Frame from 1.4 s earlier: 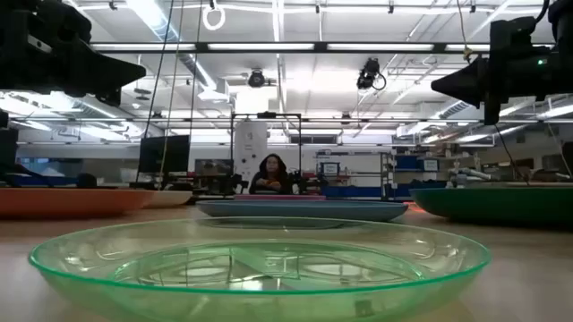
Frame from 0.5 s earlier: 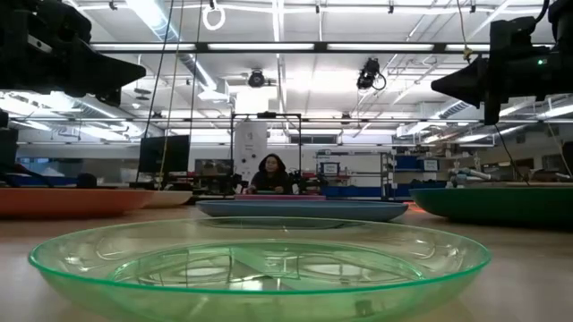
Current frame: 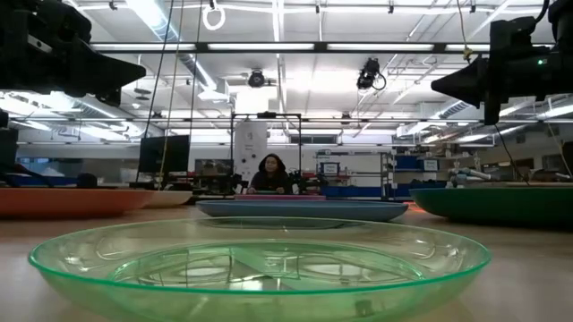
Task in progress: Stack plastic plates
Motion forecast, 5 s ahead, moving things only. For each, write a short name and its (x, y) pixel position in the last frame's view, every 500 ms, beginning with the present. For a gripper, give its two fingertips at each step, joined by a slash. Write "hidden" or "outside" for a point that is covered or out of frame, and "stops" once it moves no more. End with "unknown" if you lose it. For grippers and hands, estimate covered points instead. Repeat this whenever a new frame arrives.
robot's right gripper: (430, 87)/(430, 88) (430, 87)/(430, 88) (430, 87)/(430, 88) (430, 87)/(431, 88) (435, 55)/(435, 57) (392, 67)/(393, 69) (443, 119)/(444, 121) (498, 176)/(497, 177) (478, 91)/(476, 94) (494, 158)/(486, 153) (481, 162)/(476, 156)

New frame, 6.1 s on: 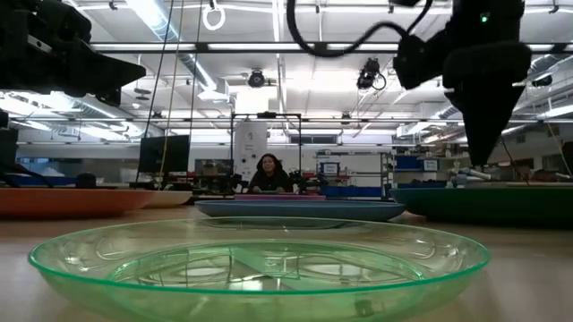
dark green plate: (500, 206) (500, 206) (500, 206) (497, 195) (494, 141) (519, 77) (538, 55) (557, 89) hidden hidden (552, 176)
robot's right gripper: (478, 164)/(478, 161) (492, 189)/(488, 182) (492, 209)/(485, 198) (500, 222)/(497, 216) (484, 113)/(483, 113) outside outside outside outside outside outside

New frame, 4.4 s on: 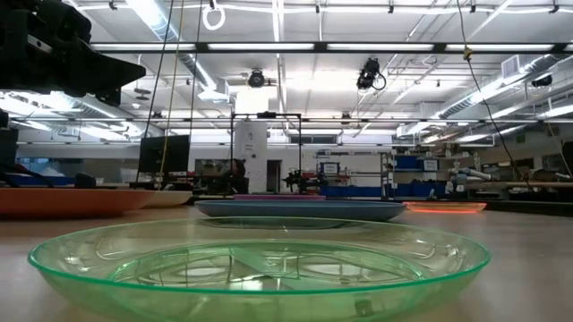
robot's right gripper: outside outside outside outside outside outside (460, 34)/(436, 56) (365, 59)/(357, 71) outside outside outside

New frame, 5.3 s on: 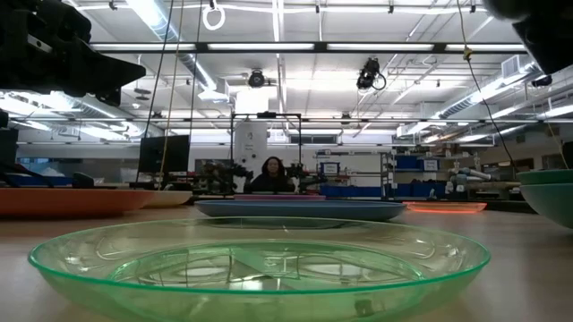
dark green plate: (552, 179) (530, 134) (450, 150) (371, 166) (307, 181) (308, 186) stops
pale teal plate: (553, 203) (530, 148) (450, 163) (371, 177) (307, 190) stops
robot's right gripper: outside outside (378, 93)/(376, 93) (331, 164)/(330, 163) (328, 190)/(325, 185) (306, 123)/(300, 119) (208, 34)/(218, 38) (270, 137)/(280, 137) (314, 187)/(327, 188) (309, 201)/(320, 203) (298, 196)/(299, 196)

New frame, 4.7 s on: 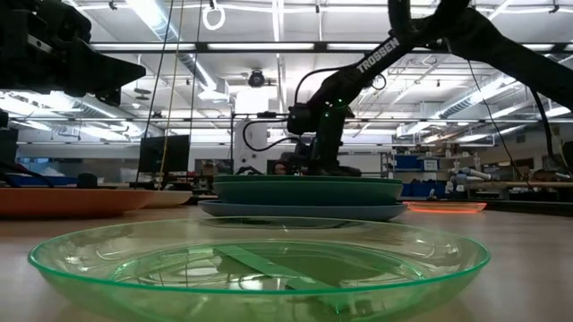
pink plate: hidden hidden (278, 109) (299, 118) (305, 154) hidden hidden hidden hidden hidden hidden
robot's left gripper: (144, 72)/(143, 71) (144, 72)/(143, 71) (144, 72)/(143, 71) (144, 72)/(143, 71) (144, 72)/(143, 71) (144, 62)/(143, 62) (120, 15)/(119, 14) (136, 58)/(135, 57) (125, 145)/(123, 143) (130, 168)/(132, 173) (111, 182)/(118, 191)
robot's right gripper: (309, 200)/(315, 202) (282, 180)/(283, 180) (315, 112)/(316, 112) (336, 122)/(337, 123) (355, 159)/(356, 159) (351, 180)/(354, 181) (342, 148)/(350, 150) (314, 61)/(320, 64) (320, 44)/(326, 47) stops

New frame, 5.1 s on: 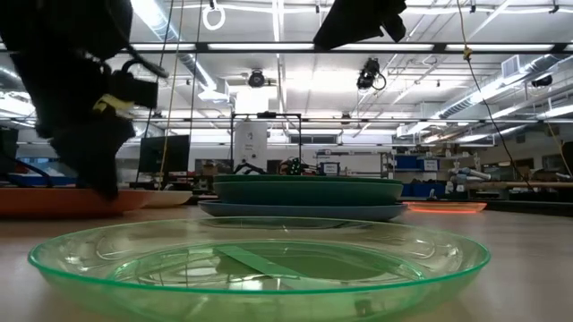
opaque orange plate: (64, 202) (64, 202) (182, 125) (277, 131) (306, 161) (302, 171) (302, 175) stops
beige plate: (141, 199) (141, 199) (141, 199) (141, 199) (141, 199) (141, 199) (141, 199) (141, 198) (141, 197) (141, 197) (205, 139)
robot's left gripper: (107, 194)/(114, 201) (95, 210)/(96, 212) (164, 68)/(164, 68) (296, 126)/(296, 127) (297, 173)/(297, 175) (295, 148)/(293, 152) (219, 98)/(214, 98) (173, 170)/(179, 174) (171, 196)/(180, 201) (169, 202)/(170, 202) (190, 132)/(190, 133)
robot's right gripper: (316, 43)/(322, 48) (316, 42)/(322, 47) outside/(335, 6) outside outside outside outside outside outside/(338, 4) outside outside

